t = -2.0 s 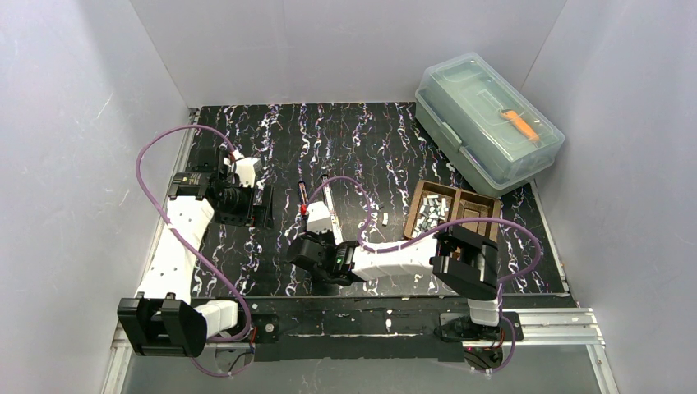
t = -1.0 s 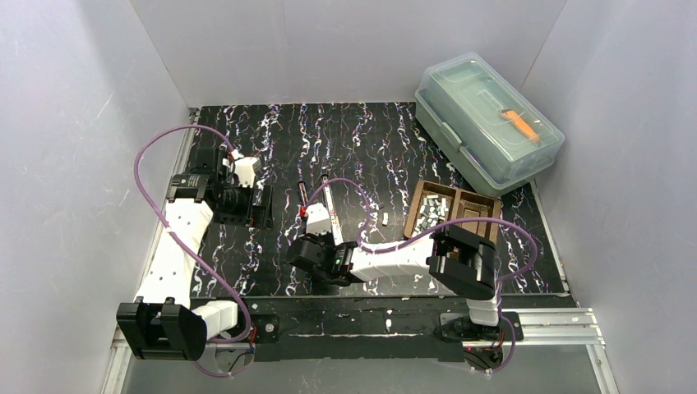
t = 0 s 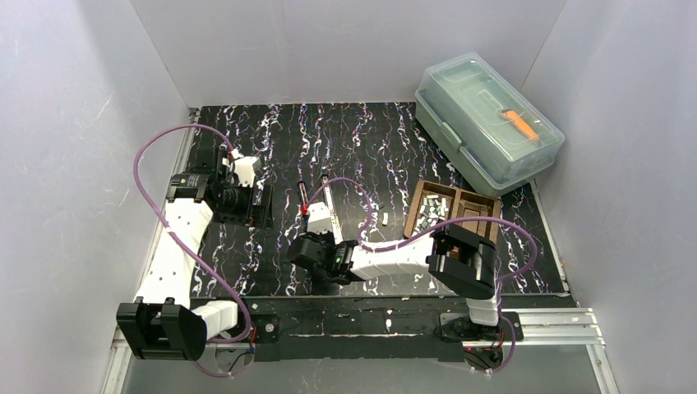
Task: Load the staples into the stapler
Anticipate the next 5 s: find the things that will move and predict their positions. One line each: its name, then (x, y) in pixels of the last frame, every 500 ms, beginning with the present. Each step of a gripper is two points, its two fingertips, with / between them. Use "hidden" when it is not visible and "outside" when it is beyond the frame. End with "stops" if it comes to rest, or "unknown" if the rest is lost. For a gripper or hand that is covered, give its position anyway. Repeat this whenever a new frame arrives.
left gripper: (271, 226)/(271, 187) (272, 225)/(271, 185) (272, 224)/(271, 184) (273, 223)/(270, 181) (256, 208)/(246, 167) stops
right gripper: (313, 255)/(319, 254) (313, 255)/(319, 254) (313, 255)/(319, 254) (312, 255)/(319, 254) (309, 256)/(316, 255) (308, 253)/(315, 252) (308, 253)/(315, 251) (308, 253)/(315, 251) (308, 253)/(315, 251) (318, 248)/(324, 248) (345, 246)/(351, 246)

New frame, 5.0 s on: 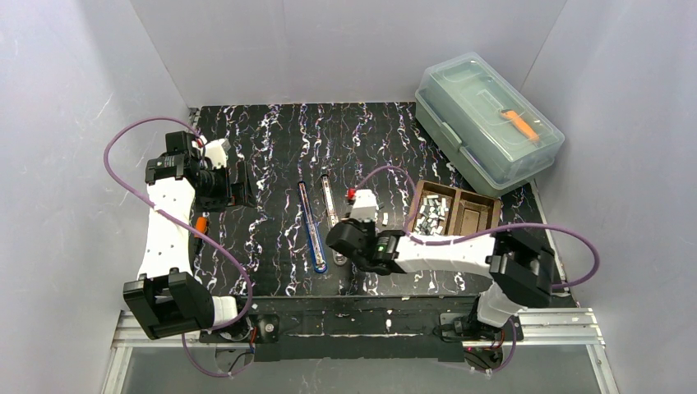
right gripper: (344, 246)/(351, 246) (350, 249)/(357, 249) (348, 250)/(354, 250) (342, 245)/(348, 245) (341, 243)/(348, 243) (340, 238)/(347, 238) (331, 239)/(337, 239) (314, 245)/(321, 244) stops

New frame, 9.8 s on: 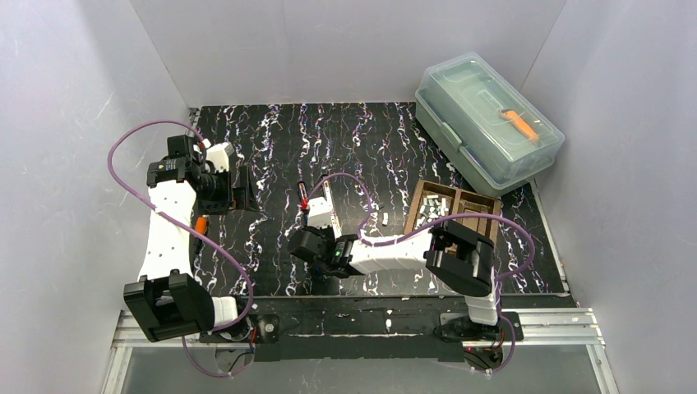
right gripper: (311, 249)/(318, 248) (314, 243)/(320, 242) (316, 238)/(322, 237) (364, 225)/(371, 226) (414, 221)/(421, 223) (425, 220)/(433, 222) stops

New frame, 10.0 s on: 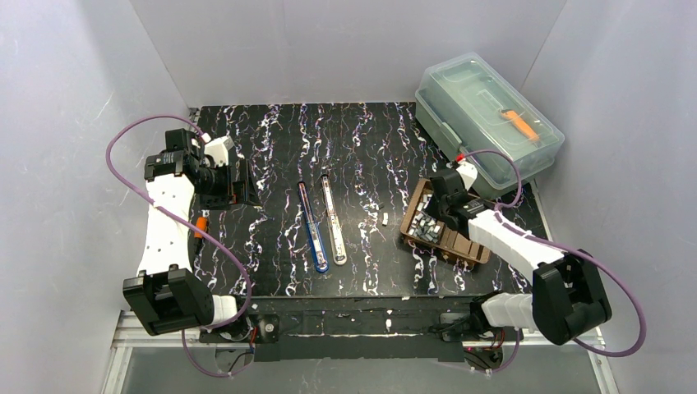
right gripper: (433, 214)/(440, 217) (407, 221)/(414, 223) (381, 228)/(387, 230) (386, 223)/(393, 225) (424, 215)/(430, 217) (429, 215)/(435, 217) (428, 212)/(435, 214) stops

